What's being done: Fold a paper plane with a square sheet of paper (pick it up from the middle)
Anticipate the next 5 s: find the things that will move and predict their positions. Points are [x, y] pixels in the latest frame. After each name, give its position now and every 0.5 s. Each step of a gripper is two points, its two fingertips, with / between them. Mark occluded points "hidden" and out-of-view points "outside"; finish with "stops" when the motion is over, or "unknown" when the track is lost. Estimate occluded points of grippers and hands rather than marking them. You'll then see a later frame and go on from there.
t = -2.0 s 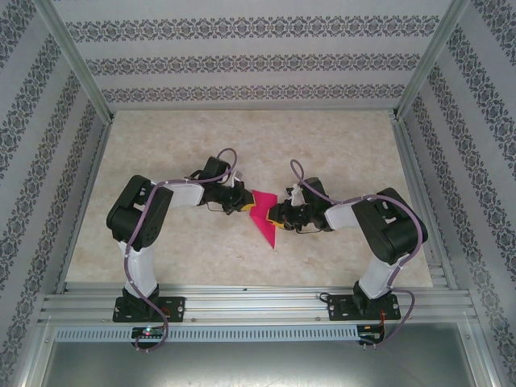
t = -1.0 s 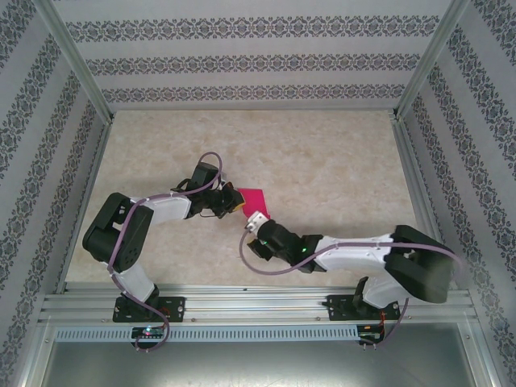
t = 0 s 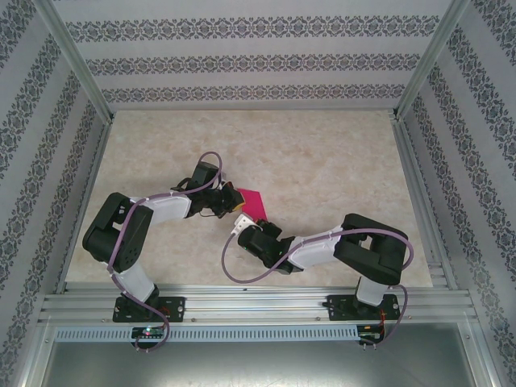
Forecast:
robot's left gripper: [244, 203]/[244, 202] [239, 206]/[244, 201] [236, 209]/[245, 201] [241, 210]/[248, 203] [245, 204]/[247, 202] [245, 205]/[246, 205] [245, 205]/[245, 205] [245, 205]/[245, 205] [245, 206]/[245, 205] [224, 200]/[235, 193] [217, 204]/[228, 197]

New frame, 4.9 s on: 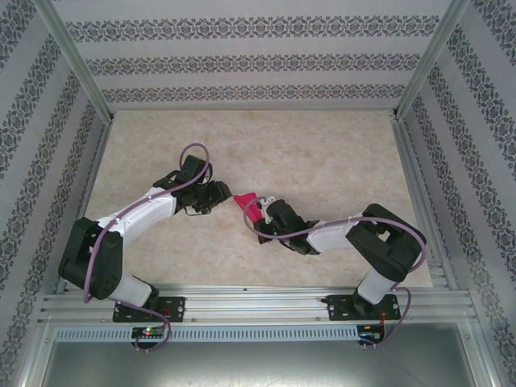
robot's left gripper: [217, 203]/[228, 196] [217, 208]/[228, 200] [231, 210]/[244, 200] [236, 210]/[241, 206] [239, 207]/[239, 207] [239, 206]/[240, 206] [239, 206]/[239, 206] [239, 207]/[239, 207] [239, 206]/[239, 206] [236, 209]/[240, 205] [224, 201]/[233, 196]

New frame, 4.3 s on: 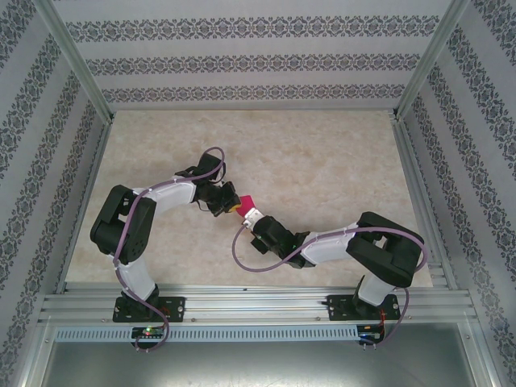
robot's left gripper: [239, 206]/[239, 206] [227, 203]/[236, 197] [224, 210]/[231, 206] [238, 208]/[244, 203] [249, 207]/[254, 203] [250, 211]/[255, 207] stops
robot's right gripper: [256, 227]/[257, 227] [257, 227]/[257, 227] [253, 225]/[253, 225] [253, 224]/[253, 224] [253, 224]/[253, 224] [252, 223]/[254, 224] [256, 225]/[261, 226] [259, 231]/[260, 231] [258, 233]/[261, 234] [259, 233]/[259, 233] [256, 238]/[257, 239]

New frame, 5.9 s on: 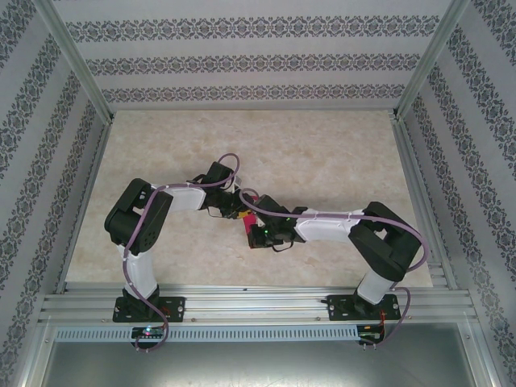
robot's right gripper: [252, 242]/[252, 242] [259, 242]/[259, 242] [262, 238]/[267, 240] [254, 239]/[255, 239] [254, 236]/[256, 237] [248, 235]/[248, 235] [245, 243]/[245, 243] [244, 250]/[244, 250] [260, 248]/[260, 248] [253, 232]/[253, 232] [255, 233]/[255, 233]

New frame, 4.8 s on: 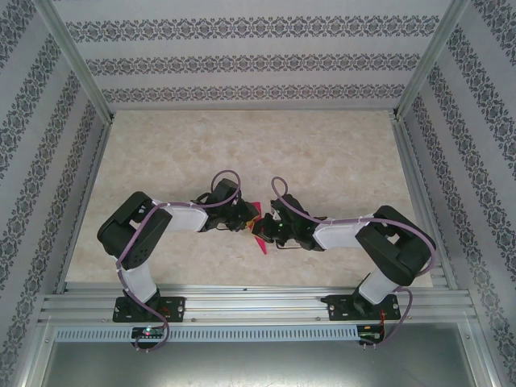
robot's left gripper: [254, 220]/[258, 216] [251, 220]/[256, 215] [248, 206]/[256, 202] [249, 214]/[256, 212] [251, 215]/[258, 213] [249, 221]/[257, 220] [243, 209]/[251, 208] [234, 200]/[242, 197] [248, 220]/[254, 219] [243, 222]/[248, 221] [230, 206]/[235, 205]

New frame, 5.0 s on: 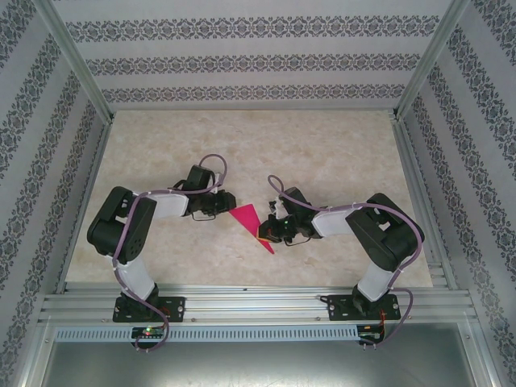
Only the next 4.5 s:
robot's left gripper: [231, 206]/[236, 205] [238, 199]/[243, 198] [252, 218]/[256, 217] [252, 218]/[255, 217] [252, 218]/[254, 218] [252, 218]/[255, 217] [252, 218]/[255, 217] [252, 217]/[255, 217] [251, 211]/[256, 210] [243, 211]/[249, 211]
robot's right gripper: [259, 237]/[259, 237] [259, 237]/[259, 237] [261, 236]/[261, 236] [256, 235]/[256, 235] [266, 246]/[266, 246] [277, 247]/[278, 247] [264, 229]/[264, 229] [259, 234]/[260, 234] stops

